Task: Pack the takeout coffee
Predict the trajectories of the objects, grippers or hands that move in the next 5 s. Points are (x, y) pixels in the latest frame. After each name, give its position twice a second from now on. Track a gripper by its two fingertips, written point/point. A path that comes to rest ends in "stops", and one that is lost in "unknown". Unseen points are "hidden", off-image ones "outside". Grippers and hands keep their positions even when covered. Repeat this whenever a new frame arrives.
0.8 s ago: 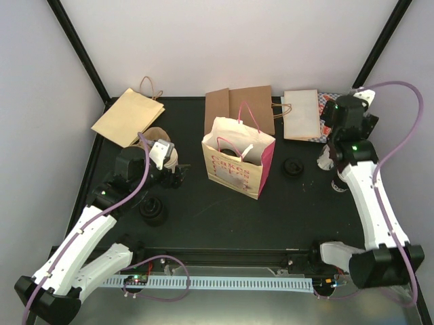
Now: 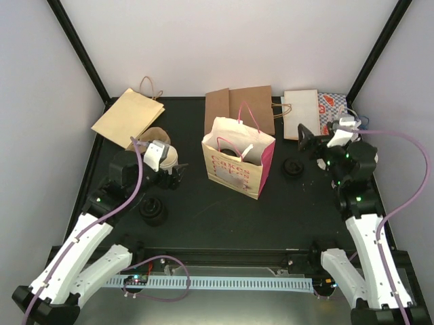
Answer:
white paper cup stack: (167, 161) (167, 161) (167, 161) (167, 161) (167, 161) (167, 161) (167, 161) (169, 161) (175, 161) (180, 161) (181, 161)
robot's left gripper: (166, 155)/(187, 166) (160, 156)/(184, 167) (134, 157)/(160, 155) (125, 157)/(148, 150) (120, 158)/(132, 151) (134, 157)/(138, 153) (149, 162)/(149, 162) (159, 163)/(159, 163) (167, 163)/(167, 163) (163, 164)/(163, 164) (131, 153)/(154, 147)
robot's right gripper: (300, 125)/(327, 123) (283, 150)/(306, 145) (283, 153)/(307, 149) (293, 149)/(318, 147) (295, 149)/(320, 147) stops

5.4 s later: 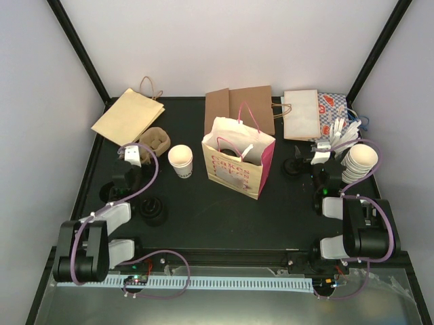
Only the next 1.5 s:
robot's left gripper: (130, 154)/(154, 153) (133, 151)/(157, 151) (136, 147)/(160, 150) (137, 147)/(161, 150)

